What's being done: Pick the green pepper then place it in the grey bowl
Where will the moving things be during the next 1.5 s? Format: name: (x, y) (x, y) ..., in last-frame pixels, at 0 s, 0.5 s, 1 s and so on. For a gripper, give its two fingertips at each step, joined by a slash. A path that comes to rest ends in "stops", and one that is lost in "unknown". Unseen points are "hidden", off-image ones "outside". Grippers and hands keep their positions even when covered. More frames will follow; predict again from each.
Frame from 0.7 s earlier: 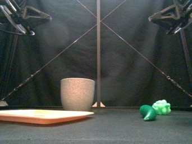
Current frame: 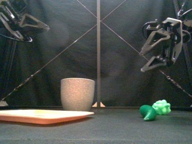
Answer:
left gripper: (49, 28)/(49, 29) (49, 31)/(48, 32) stops
right gripper: (141, 54)/(142, 71) (144, 66)/(154, 86) (141, 85)/(157, 101) (135, 95)/(152, 109)

